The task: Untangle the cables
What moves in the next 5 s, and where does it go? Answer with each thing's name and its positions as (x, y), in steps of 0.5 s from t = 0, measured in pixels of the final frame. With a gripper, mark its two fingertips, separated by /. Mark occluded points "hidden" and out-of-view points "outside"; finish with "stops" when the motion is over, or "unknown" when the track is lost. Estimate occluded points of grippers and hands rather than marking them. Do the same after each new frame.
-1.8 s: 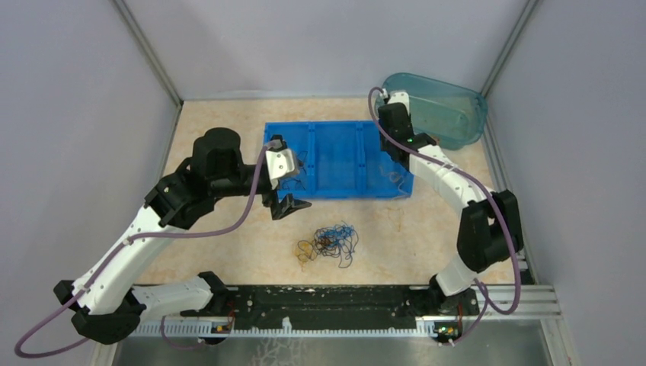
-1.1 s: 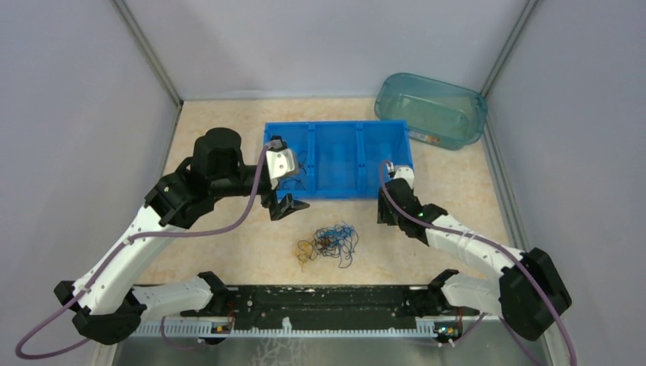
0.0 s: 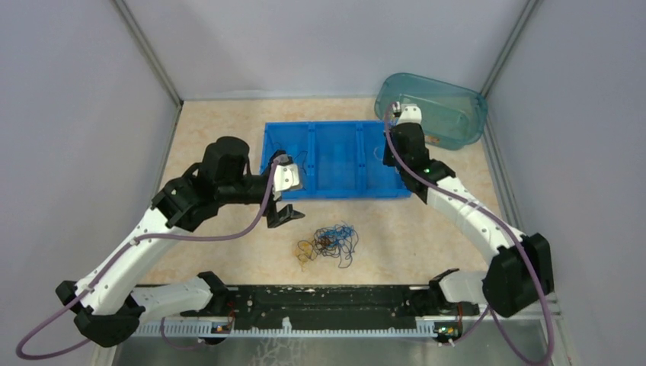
dark blue cable: (336, 243) (336, 243) (336, 243) (336, 243) (334, 243) (332, 242) (332, 242) (332, 242) (329, 238) (325, 231) (319, 228)
long light blue cable: (340, 235) (340, 235) (340, 235) (340, 235) (338, 235) (336, 236) (336, 236) (336, 236) (333, 235) (326, 233) (320, 233)
short light blue cable: (332, 236) (332, 236) (332, 236) (332, 236) (332, 236) (330, 236) (330, 236) (330, 236) (327, 232) (321, 226) (315, 222)
robot's left gripper: (299, 180)/(304, 214) (297, 183)/(301, 218) (296, 189)/(300, 223) (275, 205)/(280, 235) (276, 215)/(278, 242) (288, 228)/(286, 251) (289, 227)/(288, 249) (288, 220)/(287, 243) (290, 205)/(291, 231) (298, 203)/(300, 231) (305, 207)/(305, 228)
robot's right gripper: (389, 148)/(389, 148) (381, 159)/(389, 159) (368, 137)/(388, 135) (326, 229)/(337, 216) (327, 231)/(329, 228) (340, 228)/(352, 221) (336, 224)/(347, 218) (340, 225)/(349, 220) (344, 218)/(344, 218) (329, 205)/(329, 204) (311, 209)/(311, 208)

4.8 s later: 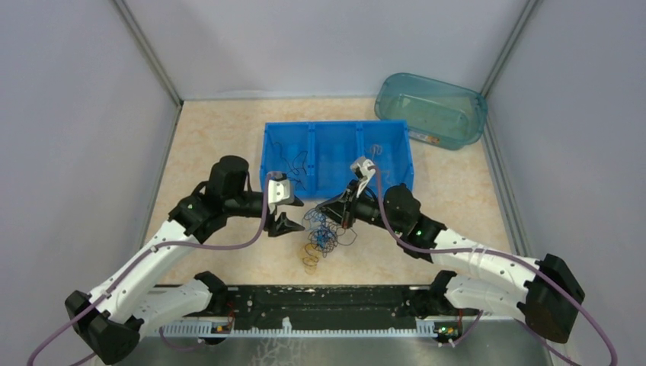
dark blue cable: (321, 227) (315, 229) (311, 230) (309, 229) (308, 228) (311, 224) (309, 207) (305, 187) (288, 169) stops
long light blue cable: (322, 232) (316, 235) (312, 238) (312, 237) (312, 237) (312, 235) (314, 227) (317, 215) (295, 200) (292, 195) (294, 206)
short light blue cable: (316, 221) (312, 223) (306, 224) (296, 223) (285, 223) stops
dark brown cable: (328, 239) (321, 240) (315, 241) (314, 242) (314, 242) (315, 241) (317, 242) (321, 240) (320, 239) (318, 233) (312, 229)
robot's left gripper: (304, 206)/(305, 228) (304, 213)/(303, 229) (303, 221)/(303, 222) (299, 219)/(299, 219) (298, 212)/(298, 212) (302, 195)/(302, 195) (298, 156)/(298, 156) (279, 110)/(279, 110) (243, 72)/(243, 72) (261, 91)/(261, 91) (273, 105)/(273, 105)
robot's right gripper: (316, 206)/(316, 206) (306, 208)/(306, 207) (304, 208)/(305, 208) (306, 208)/(311, 205) (317, 217)/(328, 202) (297, 217)/(305, 201) (298, 226)/(304, 218) (315, 243)/(321, 237) (326, 240)/(334, 234) (308, 205)/(322, 186) (288, 187)/(302, 163)

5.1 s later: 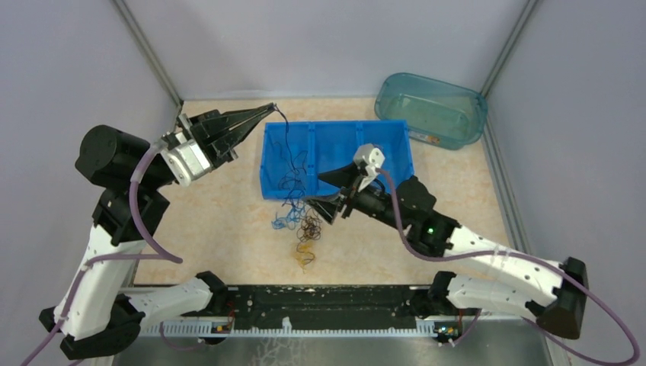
dark blue cable: (291, 171) (292, 170) (294, 170) (292, 170) (289, 166) (270, 151) (229, 127) (252, 169) (291, 175) (278, 189) (283, 192)
long light blue cable: (294, 210) (299, 210) (303, 209) (301, 209) (302, 209) (287, 189) (235, 158) (261, 204) (301, 204) (281, 224) (290, 229)
dark brown cable: (310, 228) (317, 231) (324, 233) (327, 234) (323, 237) (327, 243) (338, 243) (330, 245) stops
robot's left gripper: (273, 105)/(273, 105) (275, 111)/(275, 111) (280, 113)/(280, 113) (274, 105)/(274, 105) (265, 85)/(265, 85) (231, 61)/(231, 61) (176, 13)/(176, 13) (220, 72)/(220, 72) (260, 104)/(260, 104) (257, 105)/(257, 105) (254, 104)/(254, 104)
robot's right gripper: (302, 196)/(316, 175) (326, 230)/(343, 215) (280, 179)/(289, 163) (283, 208)/(288, 200) (290, 232)/(294, 225) (316, 243)/(316, 242) (337, 235)/(338, 235) (317, 216)/(336, 199) (309, 207)/(317, 193) (297, 220)/(307, 199) (295, 225)/(297, 219)

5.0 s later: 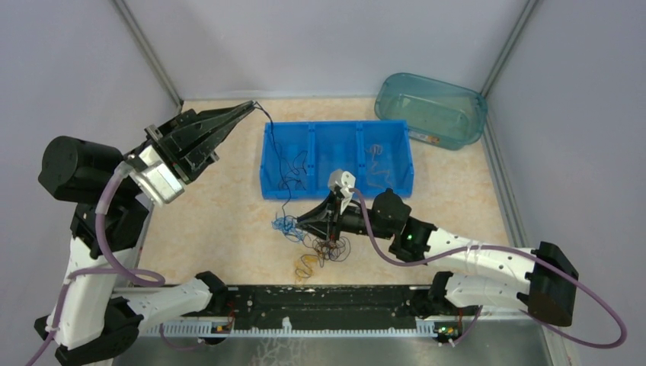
dark blue cable: (284, 192) (277, 184) (284, 172) (283, 181) (282, 182) (281, 175) (279, 177) (281, 170) (282, 161) (277, 137) (259, 122)
long light blue cable: (291, 230) (281, 216) (288, 197) (290, 214) (289, 213) (283, 206) (283, 211) (296, 213) (309, 214) (325, 209) (334, 212)
robot's left gripper: (254, 103)/(254, 103) (252, 101)/(252, 101) (253, 100)/(253, 100) (254, 100)/(254, 100) (252, 99)/(252, 99) (253, 99)/(253, 99) (253, 99)/(253, 99) (253, 99)/(253, 99) (229, 62)/(229, 62) (200, 18)/(200, 18) (165, 3)/(165, 3)
robot's right gripper: (295, 224)/(296, 220) (296, 223)/(305, 203) (298, 225)/(305, 202) (301, 213)/(302, 211) (298, 223)/(305, 204) (287, 211)/(293, 198) (283, 209)/(288, 199) (283, 202)/(284, 201) (315, 214)/(316, 214) (334, 213)/(334, 213) (339, 217)/(339, 217)

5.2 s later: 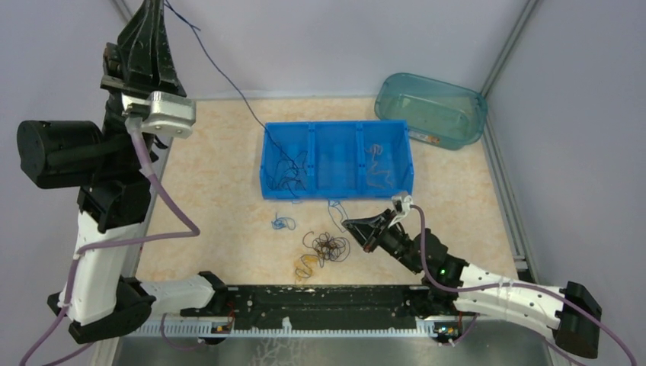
dark blue cable: (253, 117) (196, 87) (241, 121) (258, 143) (251, 153) (299, 148) (328, 153) (346, 155) (344, 163) (343, 172) (342, 175)
long light blue cable: (337, 213) (348, 223) (344, 204) (336, 180) (336, 172) (348, 185) (357, 205) (360, 209) (360, 207) stops
robot's left gripper: outside outside (204, 16)/(204, 16) (207, 45)/(207, 45) (218, 57)/(218, 57) (279, 70)/(279, 70) (326, 73)/(326, 73) (343, 87)/(343, 87) (342, 83)/(346, 91) (337, 94)/(345, 116) (328, 107)/(335, 132)
robot's right gripper: (344, 221)/(344, 220) (361, 227)/(361, 227) (356, 197)/(356, 197) (348, 155)/(349, 155) (350, 140)/(351, 140) (363, 170)/(364, 170) (377, 184)/(378, 183) (386, 186)/(386, 186) (387, 186)/(387, 186) (387, 183)/(387, 183) (380, 182)/(381, 181)

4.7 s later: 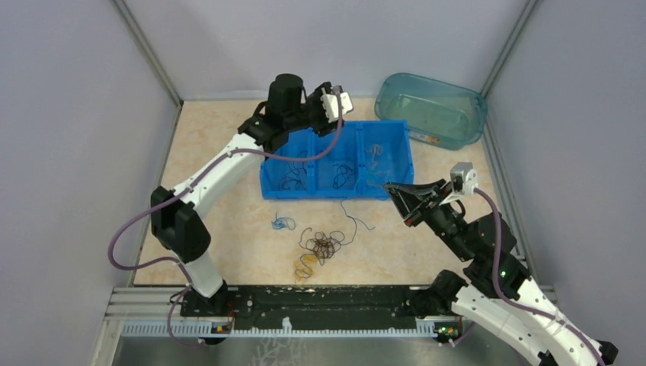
long light blue cable: (359, 204) (352, 207) (345, 210) (338, 212) (334, 200) (333, 182) (337, 152) (341, 124) (338, 155) (338, 159) (338, 162)
robot's left gripper: (335, 99)/(343, 120) (324, 121)/(327, 152) (340, 175)/(336, 206) (341, 186)/(341, 186) (334, 169)/(334, 169) (331, 161)/(331, 161) (326, 141)/(326, 141) (332, 105)/(332, 105) (338, 133)/(338, 133) (328, 140)/(329, 141) (320, 107)/(334, 134)
robot's right gripper: (385, 182)/(385, 182) (372, 183)/(372, 183) (351, 188)/(351, 187) (340, 194)/(353, 180) (351, 218)/(368, 199) (332, 230)/(342, 218) (333, 224)/(334, 224) (346, 229)/(355, 224) (366, 203)/(384, 197) (374, 196)/(395, 192) (364, 200)/(386, 192)

